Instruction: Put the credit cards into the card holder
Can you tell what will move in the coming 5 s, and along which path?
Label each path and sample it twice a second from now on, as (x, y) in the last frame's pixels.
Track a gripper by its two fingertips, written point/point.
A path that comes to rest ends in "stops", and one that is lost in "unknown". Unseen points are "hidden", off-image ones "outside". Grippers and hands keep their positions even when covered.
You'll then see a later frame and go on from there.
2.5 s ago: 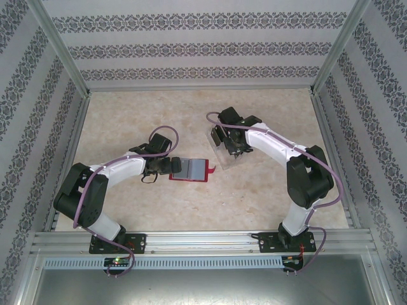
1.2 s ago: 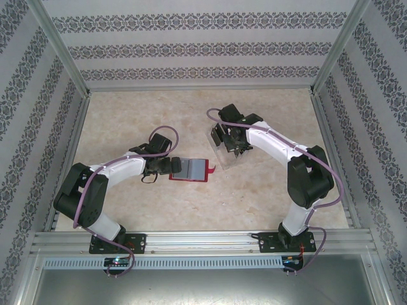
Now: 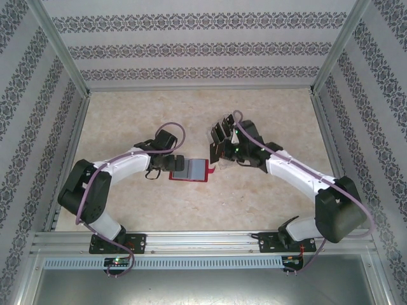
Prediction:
red card holder: (189, 170) (186, 170) (184, 170) (184, 170) (182, 170) stops
black credit card: (215, 152) (201, 164) (195, 166) (191, 167) (190, 167) (189, 167) (189, 166) stops
robot's left gripper: (158, 165)/(179, 165) (155, 167)/(176, 170) (153, 167)/(175, 170) (152, 167)/(174, 170) (152, 167)/(173, 170) (148, 167)/(170, 170) (147, 163)/(169, 166) (143, 166)/(165, 168) stops
robot's right gripper: (218, 151)/(218, 151) (202, 164)/(202, 164) (199, 165)/(199, 165) (195, 168)/(195, 168) (194, 167)/(194, 167) (194, 166)/(194, 166) (194, 166)/(194, 166) (193, 166)/(193, 166) stops

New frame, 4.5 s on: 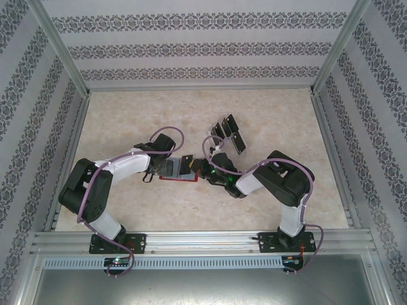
black credit card: (186, 165) (186, 165) (185, 166) (184, 166) (184, 167) (184, 168) (183, 168) (183, 168) (182, 168) (181, 169) (179, 170)
robot's right gripper: (191, 164)/(191, 165) (190, 165)/(191, 165) (190, 166)/(190, 166) (188, 166)/(188, 166) (188, 167)/(188, 168) (188, 169)/(189, 169) (186, 167)/(187, 167) (187, 168)/(187, 168) (186, 168)/(186, 168) (183, 168)/(183, 168) (181, 166)/(187, 171)

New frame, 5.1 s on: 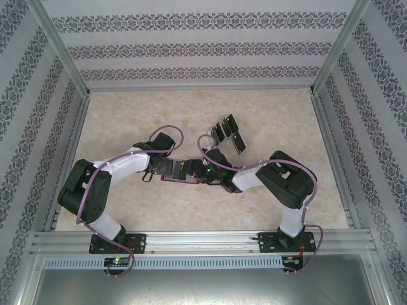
robot's left gripper: (143, 167)/(165, 169) (151, 162)/(173, 163) (164, 166)/(186, 169) (166, 166)/(187, 169) (163, 166)/(184, 169) (157, 166)/(179, 168) (157, 161)/(179, 163) (151, 168)/(172, 164) (158, 164)/(176, 158) (159, 165)/(177, 158) (162, 168)/(179, 162)
robot's right gripper: (182, 168)/(189, 172) (194, 175)/(194, 175) (196, 175)/(196, 176) (196, 175)/(196, 175) (196, 175)/(196, 175) (196, 175)/(196, 175) (196, 175)/(196, 175) (197, 161)/(205, 163) (209, 169)/(217, 171) (210, 170)/(211, 170) (211, 170)/(211, 170)

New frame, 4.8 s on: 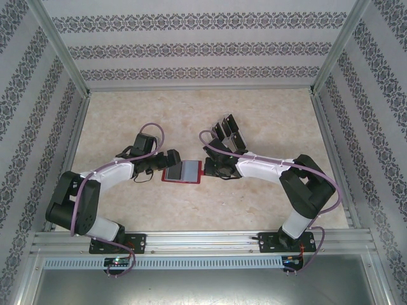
red card holder: (182, 172) (181, 172) (189, 171) (194, 173) (199, 176) (199, 176) (198, 177) (198, 177) (198, 177) (196, 182) (194, 185)
black credit card: (174, 170) (173, 170) (182, 170) hidden hidden hidden hidden hidden hidden hidden hidden
robot's left gripper: (160, 166)/(178, 159) (163, 168)/(180, 161) (174, 164)/(189, 157) (193, 168)/(208, 163) (200, 171)/(214, 165) (198, 175)/(213, 169) (187, 183)/(204, 177) (172, 160)/(193, 158) (179, 160)/(199, 165) (173, 171)/(193, 177) (170, 183)/(191, 185)
robot's right gripper: (211, 170)/(211, 170) (210, 170)/(210, 170) (208, 171)/(208, 171) (213, 175)/(213, 175) (219, 177)/(219, 177) (217, 176)/(217, 176) (209, 176)/(209, 176) (212, 175)/(213, 175) (213, 176)/(213, 176) (207, 175)/(208, 175) (203, 177)/(205, 177)

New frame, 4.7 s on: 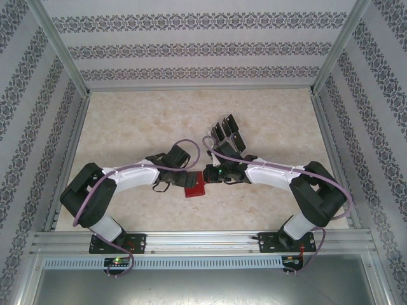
robot's left gripper: (171, 177)/(191, 181) (168, 181)/(190, 182) (157, 167)/(180, 165) (155, 173)/(178, 170) (157, 174)/(179, 171) (157, 174)/(179, 171) (157, 174)/(179, 171) (157, 174)/(179, 171) (157, 174)/(179, 172) (157, 174)/(179, 172) (156, 178)/(179, 176)

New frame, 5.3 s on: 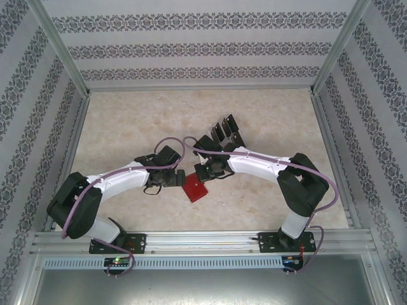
robot's right gripper: (201, 177)/(201, 177) (199, 180)/(199, 179) (197, 182)/(197, 182) stops

